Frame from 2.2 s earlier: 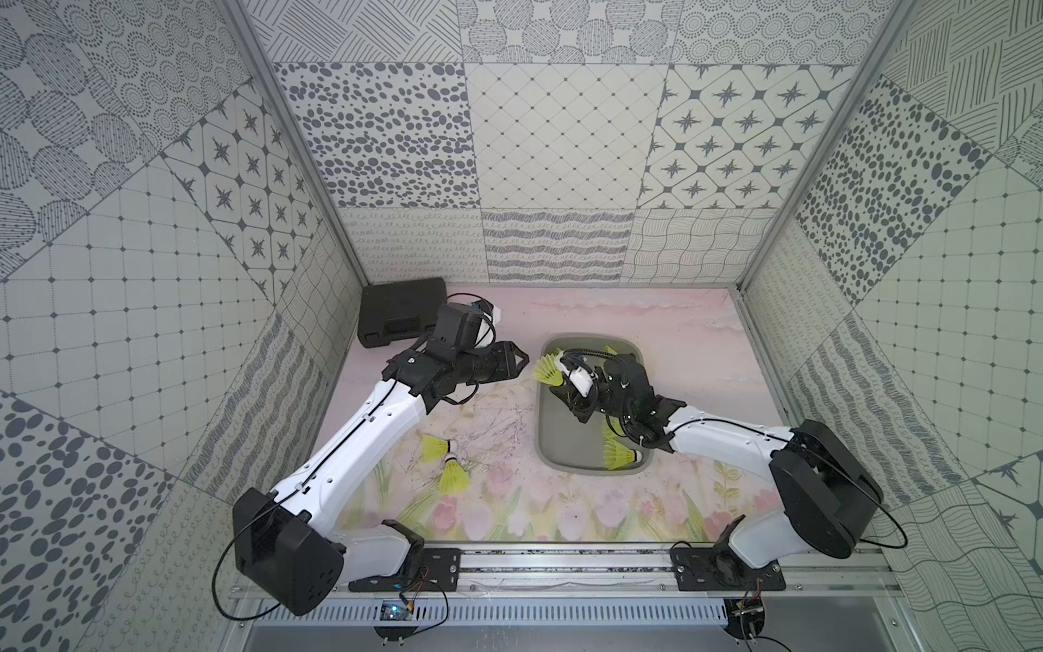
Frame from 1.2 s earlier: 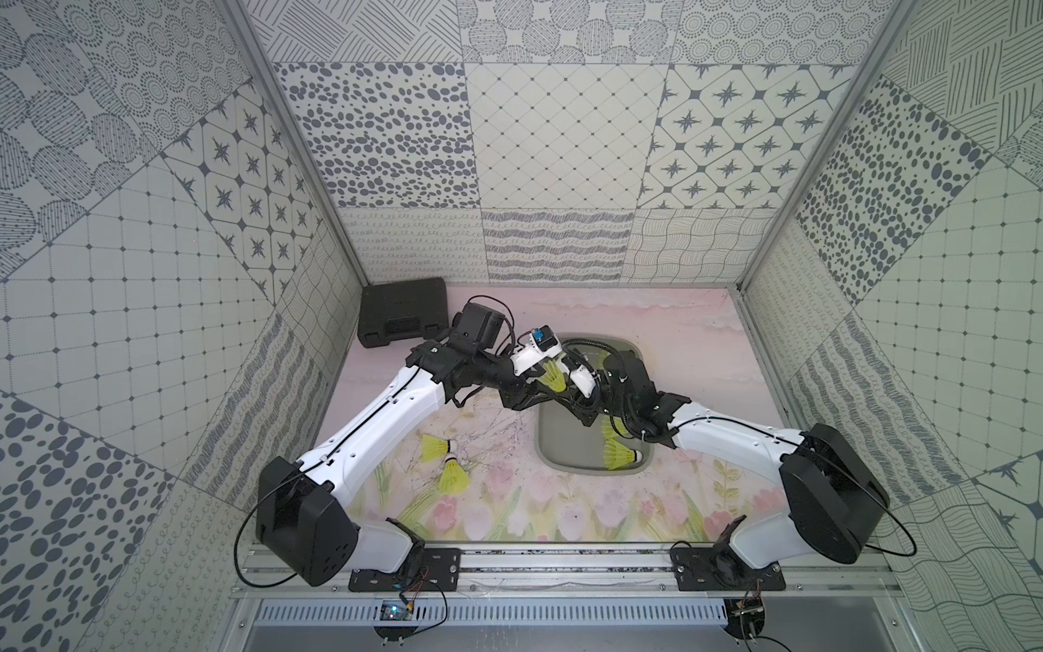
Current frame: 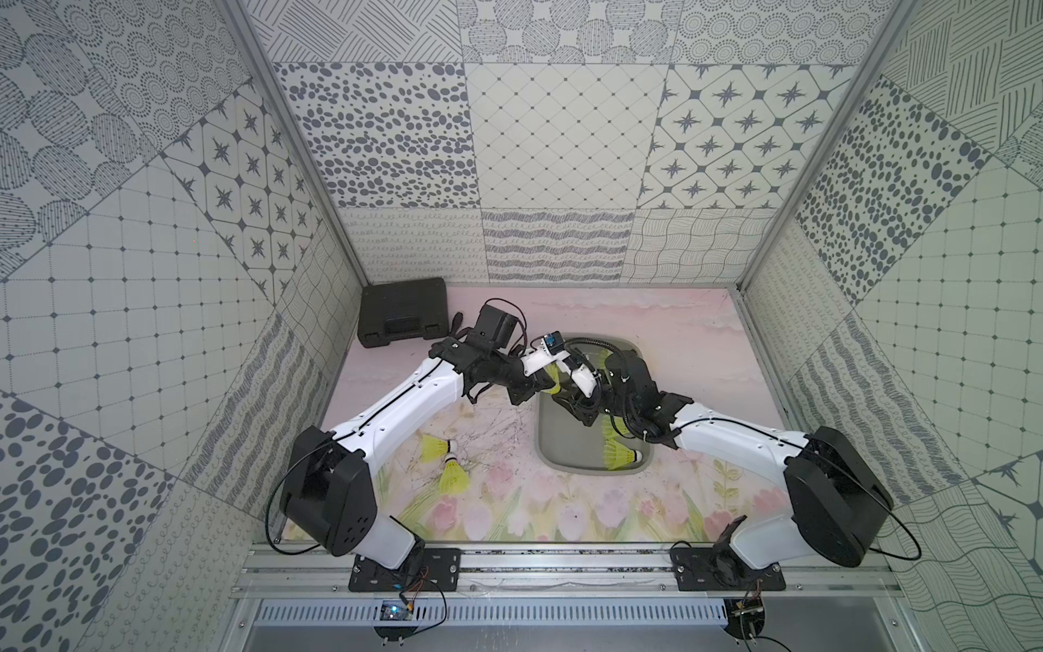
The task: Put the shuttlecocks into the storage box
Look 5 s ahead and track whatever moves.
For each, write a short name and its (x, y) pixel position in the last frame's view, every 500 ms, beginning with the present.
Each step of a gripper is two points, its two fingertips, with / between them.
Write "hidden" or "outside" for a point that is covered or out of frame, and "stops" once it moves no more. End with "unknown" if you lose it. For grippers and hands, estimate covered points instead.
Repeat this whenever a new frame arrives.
yellow shuttlecock: (556, 378) (559, 367) (564, 373) (574, 390) (575, 388) (572, 386) (566, 383) stops
robot's left gripper: (553, 384)/(553, 385) (554, 370)/(554, 370) (560, 368)/(560, 368) (574, 379)/(575, 379) (577, 377)/(577, 377) (574, 377)/(574, 376) (566, 374)/(566, 373) (562, 374)/(563, 374) stops
robot's right gripper: (552, 398)/(560, 387) (569, 396)/(592, 373) (600, 385)/(629, 367) (605, 383)/(636, 365) stops

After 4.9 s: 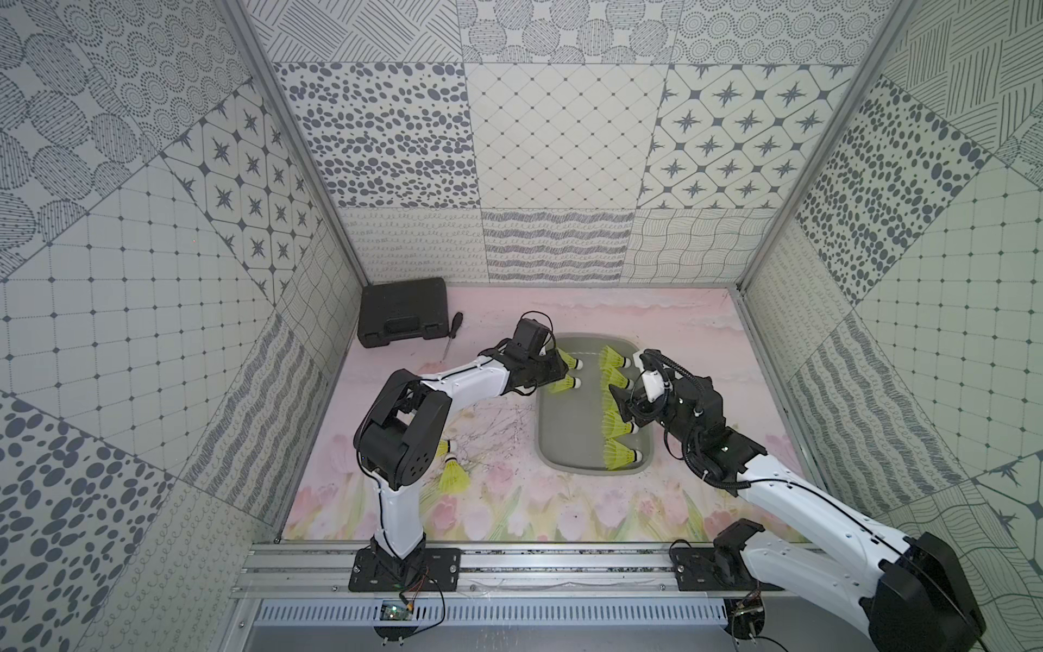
yellow shuttlecock: hidden hidden hidden hidden hidden hidden hidden (480, 368) (521, 371) (535, 380) (546, 388)
robot's left gripper: (556, 373)/(568, 369) (530, 364)/(544, 359) (467, 373)/(483, 367) (419, 396)/(434, 385) (407, 404)/(421, 392) (415, 402)/(421, 396) (425, 386)/(426, 385) (480, 356)/(481, 356) (528, 366)/(528, 366) (543, 382)/(544, 382) (545, 383)/(546, 383)
robot's right gripper: (611, 386)/(642, 369) (612, 385)/(644, 368) (613, 384)/(645, 369) (613, 385)/(646, 369) (613, 385)/(646, 370) (613, 387)/(646, 371) (609, 390)/(641, 373) (582, 401)/(606, 373) (564, 407)/(579, 377) (554, 404)/(566, 376) (552, 404)/(560, 385)

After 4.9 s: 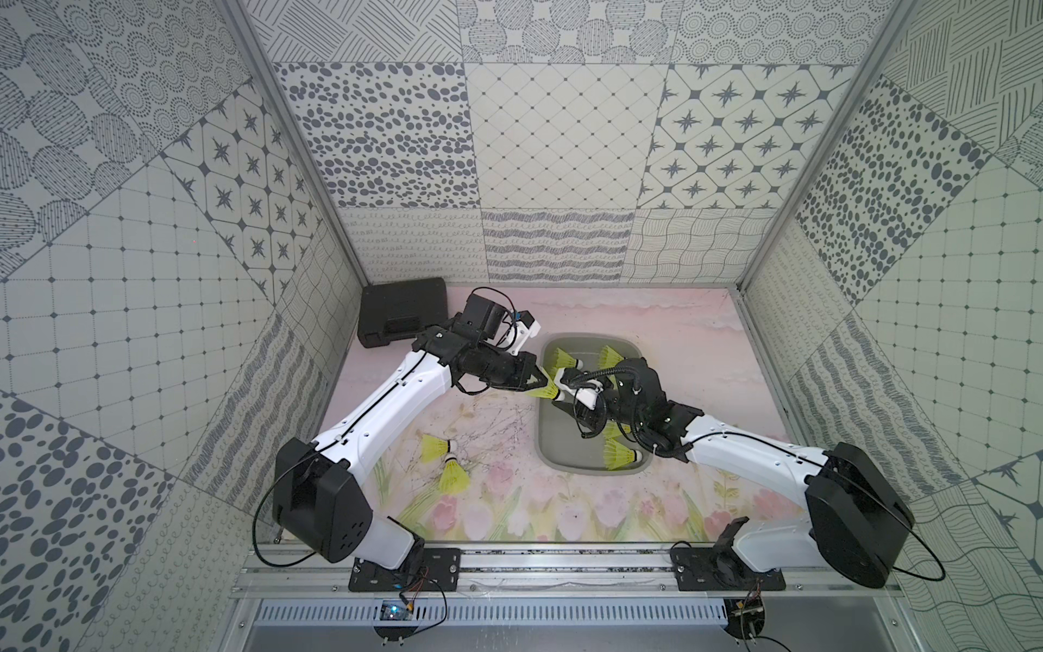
yellow shuttlecock: (546, 388) (548, 388) (550, 388) (551, 387) (552, 392) (562, 396) (576, 405) (575, 407) (570, 406) stops
robot's left gripper: (545, 383)/(546, 383) (545, 383)/(546, 383) (540, 385)/(550, 385) (544, 390)/(547, 390) (549, 388)/(550, 388) (561, 390)/(562, 390) (577, 400)/(577, 400) (577, 402)/(578, 402) (573, 400)/(574, 400) stops
robot's right gripper: (552, 404)/(560, 383) (552, 405)/(559, 386) (553, 401)/(557, 390) (553, 402)/(558, 391) (560, 412)/(578, 381) (593, 399)/(622, 372) (604, 394)/(637, 369) stops

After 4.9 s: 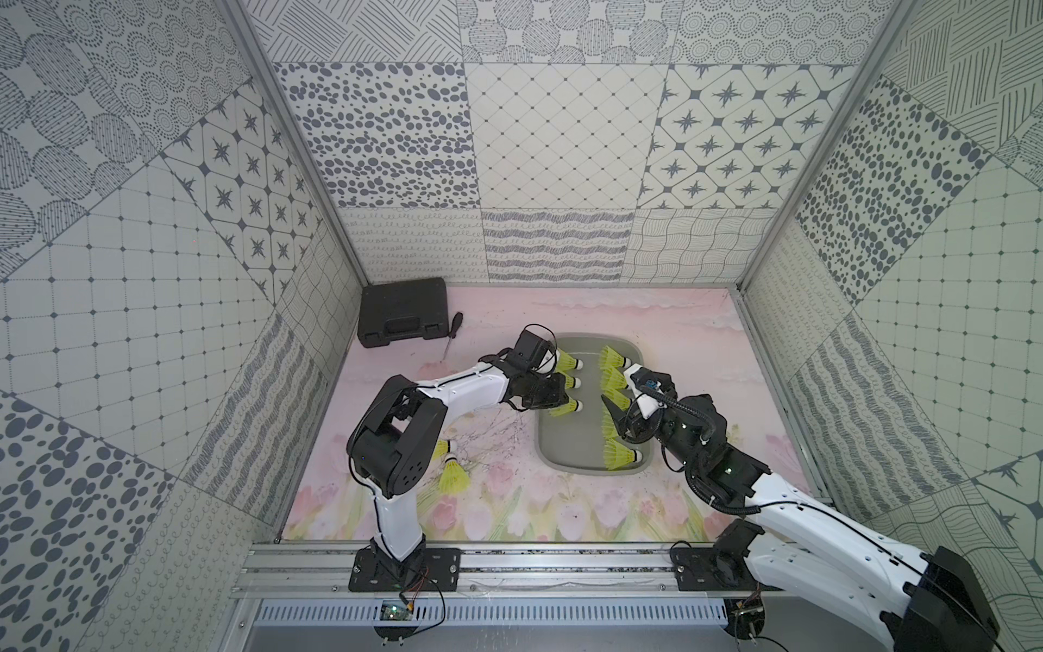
robot's left gripper: (567, 401)/(567, 401) (563, 399)/(565, 399) (560, 399)/(566, 398) (557, 398)/(566, 397) (550, 393)/(563, 392) (509, 387)/(523, 384) (447, 395)/(463, 387) (403, 431)/(419, 416) (409, 448)/(422, 434) (423, 442)/(431, 432) (433, 429)/(434, 429)

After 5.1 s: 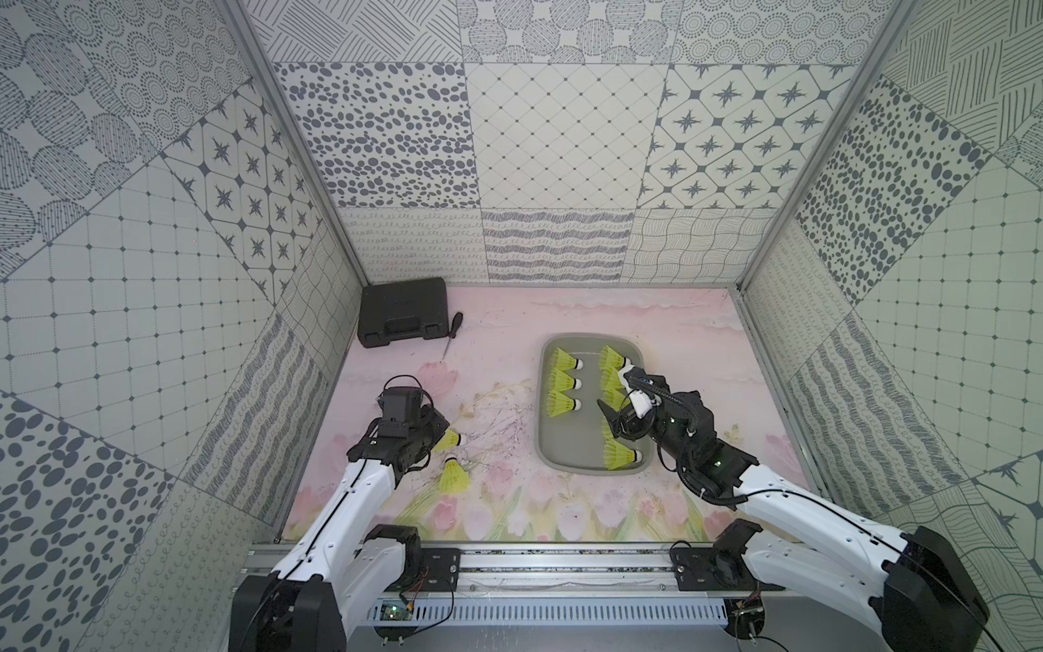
yellow shuttlecock: (447, 440) (490, 395) (516, 393) (541, 392) (562, 401) (577, 428) (585, 442) (585, 442) hidden hidden hidden
robot's left gripper: (438, 425)/(438, 424) (484, 379)/(485, 378) (538, 370)/(538, 370) (555, 375)/(556, 375) (551, 371)/(560, 368) (549, 384)/(558, 384) (552, 403)/(561, 404) (577, 433)/(593, 442) (590, 433)/(605, 445) (590, 432)/(594, 437) (587, 423)/(587, 424)
robot's right gripper: (598, 401)/(633, 376) (578, 410)/(603, 380) (562, 420)/(580, 388) (559, 410)/(572, 387) (562, 408)/(569, 394) (570, 411)/(582, 393) (592, 417)/(612, 399) (637, 387)/(665, 382) (649, 384)/(679, 383) (649, 387)/(678, 385) (640, 389)/(668, 385)

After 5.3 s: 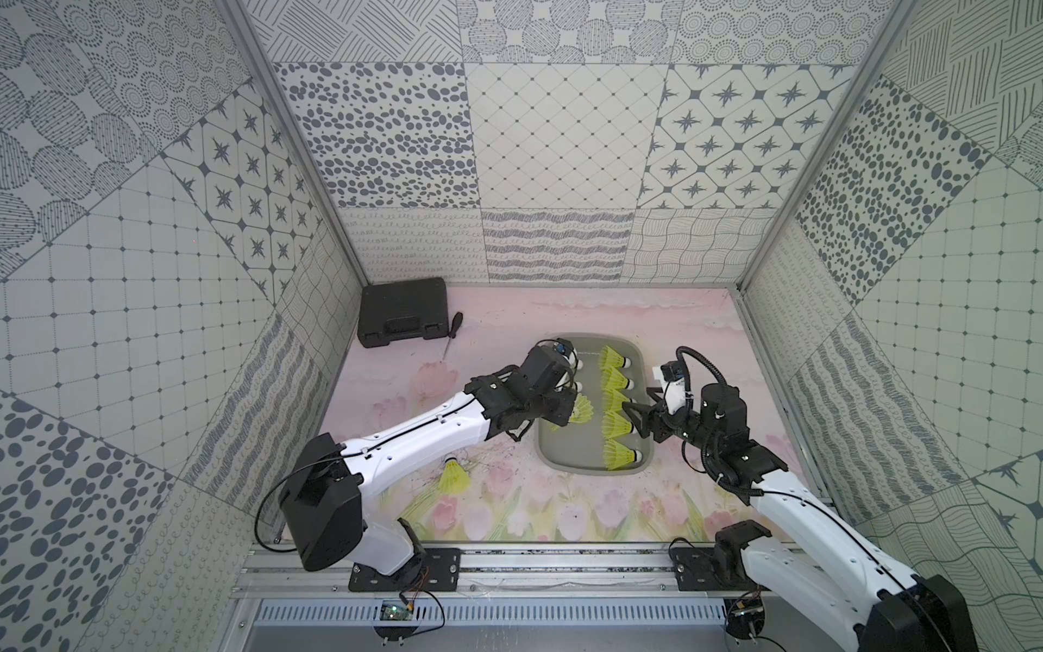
yellow shuttlecock: (579, 407) (578, 395) (578, 385) (579, 384) (579, 385) (579, 388) (580, 391) (581, 393) (576, 407) (570, 426) (569, 437)
robot's left gripper: (567, 398)/(568, 398) (559, 380)/(559, 380) (567, 380)/(568, 380) (561, 375)/(572, 372) (554, 372)/(566, 381) (560, 375)/(571, 398) (572, 381)/(578, 402) (583, 394)/(583, 395) (580, 398)/(580, 399) (569, 420)/(570, 420) (568, 429)/(568, 429)
robot's right gripper: (622, 406)/(645, 392) (583, 423)/(601, 393) (573, 408)/(586, 386) (575, 402)/(581, 392) (576, 405)/(581, 397) (574, 412)/(579, 403) (573, 416)/(578, 407) (572, 419)/(584, 398) (600, 413)/(630, 384) (615, 404)/(651, 377) (615, 405)/(651, 379)

